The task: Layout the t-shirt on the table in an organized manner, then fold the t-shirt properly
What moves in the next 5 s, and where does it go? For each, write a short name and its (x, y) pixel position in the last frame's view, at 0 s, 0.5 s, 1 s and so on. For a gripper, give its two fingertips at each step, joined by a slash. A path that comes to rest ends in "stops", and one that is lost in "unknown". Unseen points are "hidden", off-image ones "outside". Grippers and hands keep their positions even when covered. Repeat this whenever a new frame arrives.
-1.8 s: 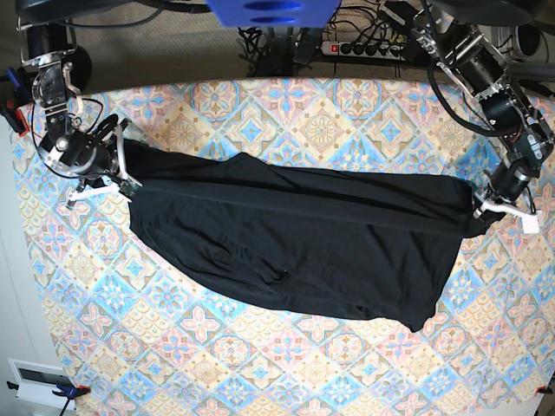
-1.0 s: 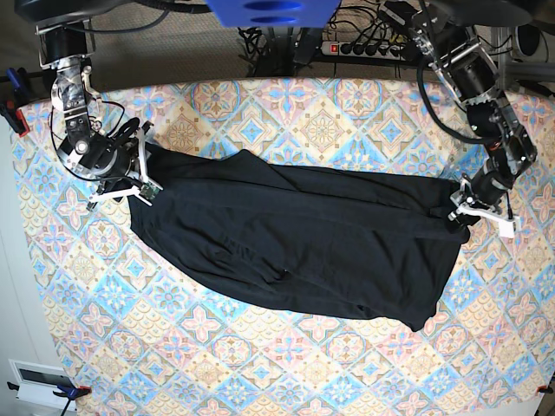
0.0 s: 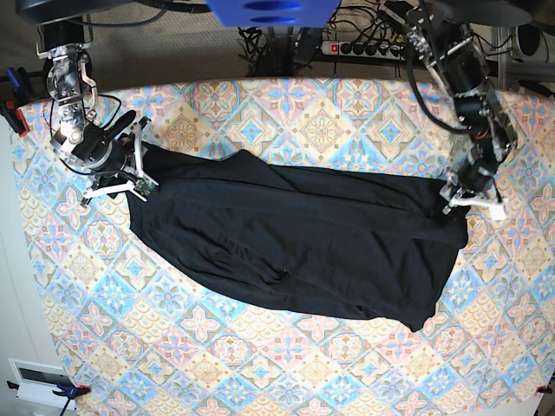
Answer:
robot's left gripper: (446, 211)/(438, 220) (437, 219)/(436, 220) (452, 214)/(450, 215) (467, 200)/(458, 208) (466, 195)/(457, 203) (462, 178)/(452, 186) (444, 189)/(434, 198) (436, 193)/(436, 194) stops
robot's right gripper: (139, 171)/(130, 183) (141, 169)/(131, 181) (141, 170)/(131, 182) (173, 142)/(164, 157) (150, 140)/(144, 155) (153, 138)/(147, 154) (153, 138)/(147, 154) (156, 131)/(150, 146) (159, 127)/(151, 142) (159, 140)/(151, 156) (118, 147)/(103, 154)

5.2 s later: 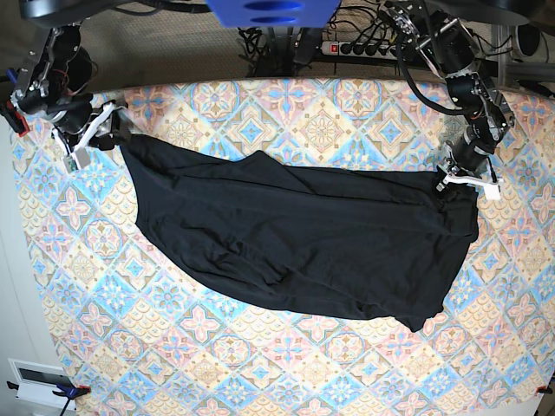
black long-sleeved t-shirt: (312, 234) (312, 234) (312, 234) (312, 234) (315, 222) (316, 197) (314, 180) stops
robot's left gripper: (436, 193)/(436, 194) (436, 193)/(436, 194) (436, 193)/(436, 194) (436, 193)/(436, 194) (461, 175)/(460, 176) (466, 137)/(465, 137) (470, 112)/(469, 112) (476, 104)/(466, 111) (522, 167)/(512, 176) (494, 242)/(482, 251) (473, 241)/(460, 249)
robot's right gripper: (128, 136)/(114, 140) (143, 125)/(126, 128) (156, 153)/(140, 154) (149, 155)/(148, 155) (142, 152)/(141, 153) (129, 131)/(128, 131) (129, 116)/(128, 116) (126, 118)/(120, 119) (110, 128)/(103, 129) (111, 138)/(99, 140) (112, 135)/(100, 138)

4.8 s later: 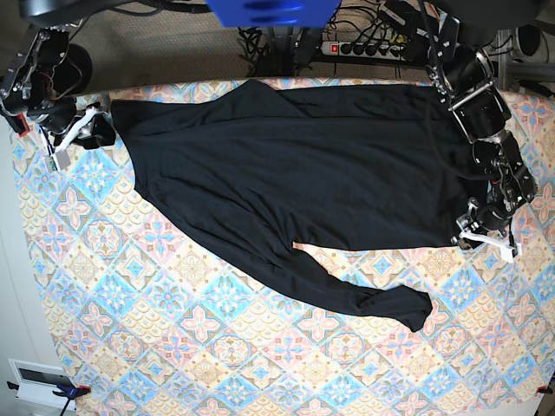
robot's left gripper: (473, 241)/(460, 249) (471, 238)/(458, 246) (482, 239)/(481, 240) (485, 232)/(477, 241) (494, 229)/(487, 239) (491, 228)/(481, 237) (476, 234)/(476, 234) (476, 234)/(475, 235) (474, 235)/(473, 236) (469, 250)/(469, 251) (480, 231)/(480, 232)
robot's right gripper: (112, 136)/(100, 139) (112, 137)/(100, 139) (122, 141)/(109, 144) (152, 180)/(139, 188) (178, 220)/(166, 229) (185, 217)/(174, 226) (185, 221)/(173, 230) (190, 221)/(178, 229) (198, 220)/(193, 223) (183, 246)/(182, 247) (165, 214)/(164, 215)

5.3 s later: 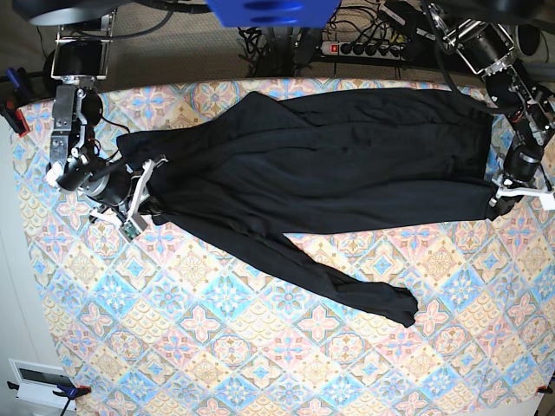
black long-sleeved t-shirt: (318, 175) (314, 169) (310, 163) (307, 160) (304, 159) stops
robot's left gripper: (499, 215)/(499, 215) (500, 198)/(499, 199) (517, 185)/(516, 186) (492, 159)/(491, 160) (494, 154)/(484, 164) (506, 171)/(498, 183) (500, 171)/(492, 183) (501, 172)/(492, 184) (500, 171)/(492, 183) (494, 172)/(486, 183) (493, 172)/(484, 183)
robot's right gripper: (160, 205)/(159, 205) (160, 193)/(159, 193) (140, 180)/(140, 181) (137, 167)/(136, 168) (138, 175)/(127, 184) (208, 225)/(197, 235) (253, 242)/(238, 255) (255, 228)/(241, 238) (246, 226)/(233, 238) (238, 212)/(238, 213) (245, 188)/(245, 189)

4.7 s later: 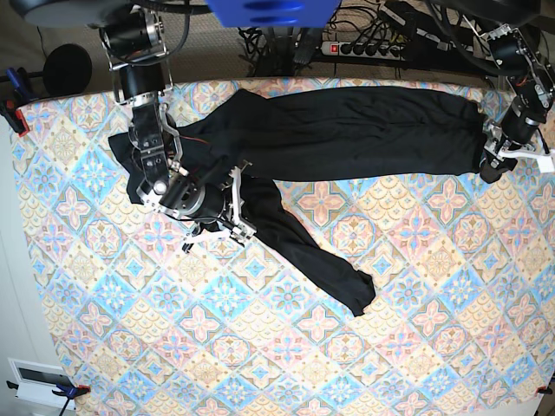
black long-sleeved t-shirt: (302, 158) (303, 154) (304, 152) (304, 152) (304, 152) (307, 152) (310, 151) (313, 144) (309, 140) stops
robot's left gripper: (493, 172)/(484, 183) (493, 172)/(484, 183) (484, 180)/(475, 191) (418, 240)/(402, 245) (352, 258)/(334, 263) (315, 253)/(307, 255) (387, 269)/(386, 269) (468, 202)/(468, 202) (471, 162)/(470, 162) (462, 139)/(452, 141) (503, 144)/(488, 150)
robot's right gripper: (242, 216)/(242, 217) (259, 150)/(259, 150) (299, 113)/(298, 114) (265, 135)/(258, 146) (265, 139)/(258, 150) (265, 147)/(258, 158) (258, 151)/(251, 162) (260, 149)/(252, 160) (260, 148)/(253, 159) (260, 150)/(252, 161) (243, 153)/(236, 163)

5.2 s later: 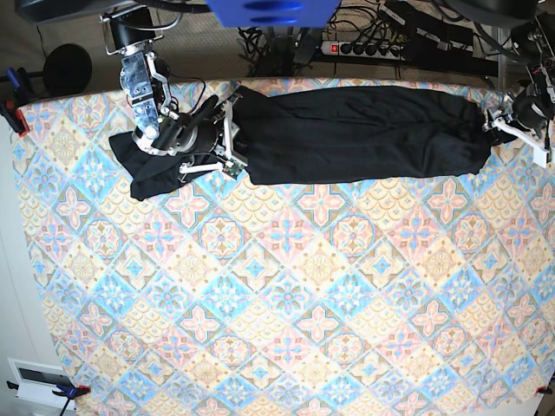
robot's left gripper: (503, 138)/(487, 143) (488, 142)/(473, 146) (482, 139)/(467, 143) (452, 140)/(450, 140) (496, 154)/(495, 155) (501, 173)/(499, 174) (498, 146)/(497, 147) (486, 139)/(467, 142) (490, 129)/(472, 133) (495, 144)/(478, 147) (496, 140)/(478, 144)
robot's right gripper: (239, 139)/(232, 148) (236, 137)/(229, 147) (236, 137)/(229, 147) (233, 137)/(226, 147) (233, 144)/(226, 154) (237, 153)/(230, 163) stops

